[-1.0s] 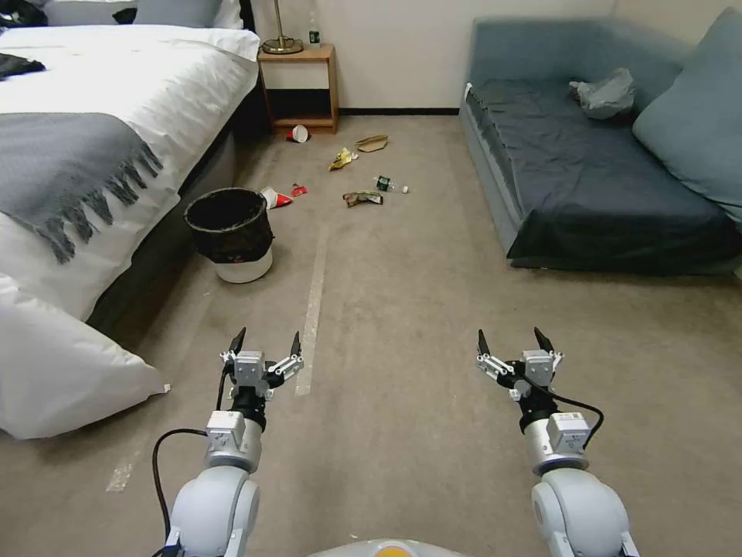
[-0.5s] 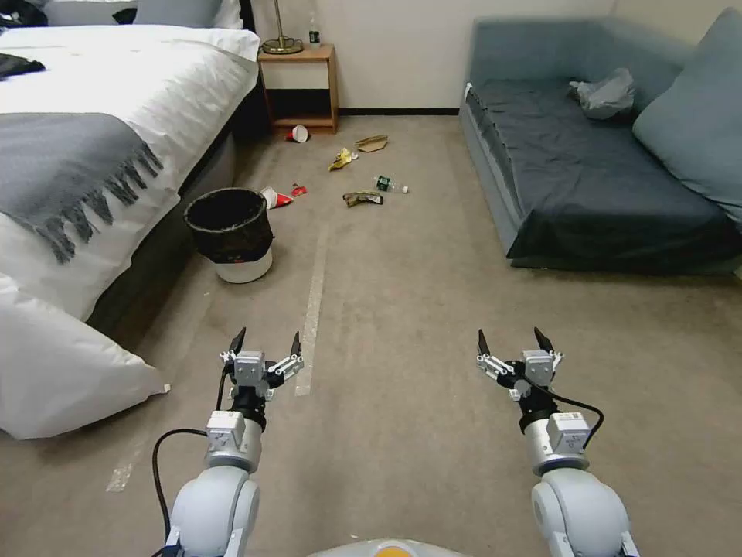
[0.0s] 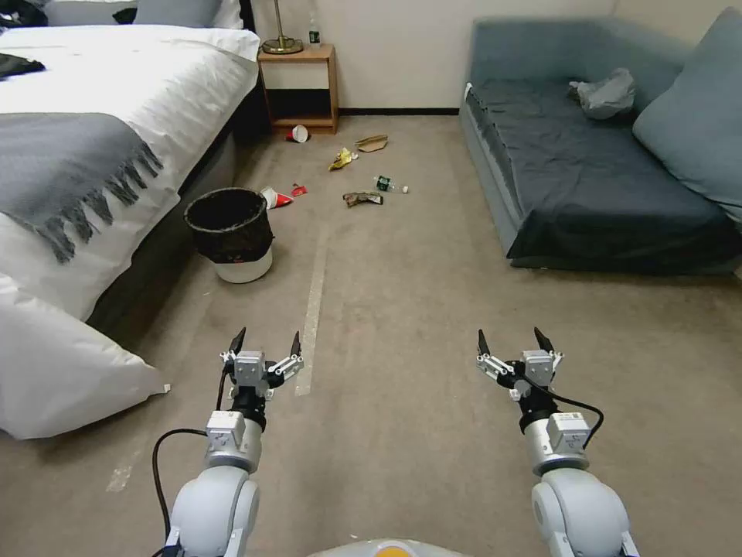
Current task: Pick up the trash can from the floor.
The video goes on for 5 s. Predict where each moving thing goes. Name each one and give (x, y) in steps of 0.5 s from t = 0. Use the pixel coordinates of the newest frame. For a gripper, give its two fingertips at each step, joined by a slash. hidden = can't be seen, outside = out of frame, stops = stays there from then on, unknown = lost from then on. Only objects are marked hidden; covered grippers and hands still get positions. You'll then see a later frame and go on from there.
white trash can with black liner: (231, 234) (231, 234) (231, 234) (234, 233) (268, 227) (288, 224) (296, 223) (294, 232) (291, 241) (286, 260) (279, 283)
robot's left gripper: (246, 327)/(299, 329) (247, 322)/(300, 323) (243, 333)/(297, 331) (245, 332)/(299, 331) (246, 333)/(300, 332) (249, 334)/(301, 333) (250, 331)/(303, 330) (244, 332)/(297, 330) (240, 334)/(293, 331) (236, 334)/(289, 330) (231, 332)/(284, 327)
robot's right gripper: (536, 328)/(482, 329) (536, 332)/(478, 335) (528, 320)/(472, 323) (523, 320)/(468, 324) (526, 321)/(471, 323) (517, 323)/(464, 327) (514, 319)/(461, 325) (506, 319)/(454, 327) (506, 320)/(454, 328) (500, 321)/(449, 329) (496, 320)/(446, 330)

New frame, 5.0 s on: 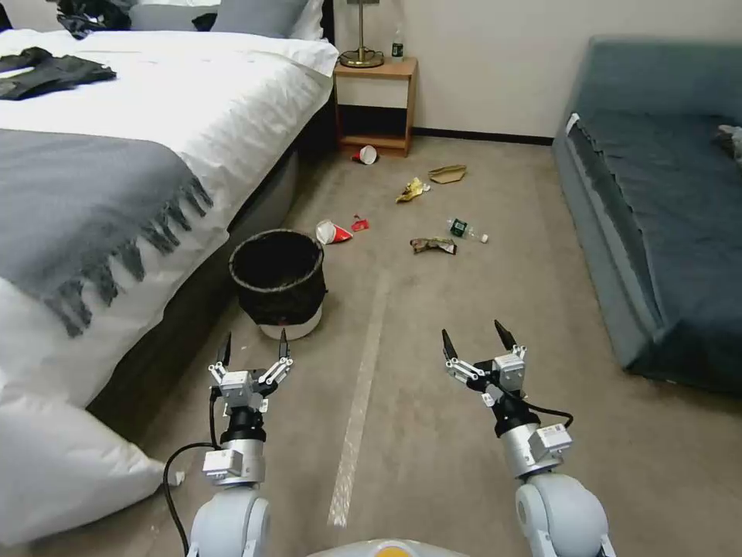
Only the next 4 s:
white trash can with black liner: (278, 284) (268, 315) (258, 349) (257, 352) (257, 352) (258, 352) (266, 351) (284, 347) (294, 345)
robot's left gripper: (231, 332)/(284, 327) (231, 331)/(284, 325) (225, 334)/(279, 323) (198, 368)/(240, 331) (196, 385)/(230, 344) (206, 380)/(231, 350) (223, 371)/(229, 363) (224, 362)/(225, 361) (267, 339)/(268, 339)
robot's right gripper: (496, 320)/(445, 330) (495, 322)/(444, 331) (494, 319)/(443, 329) (494, 325)/(444, 336) (492, 332)/(444, 343) (490, 335)/(442, 348) (489, 335)/(440, 348) (487, 334)/(439, 348) (498, 332)/(450, 342)

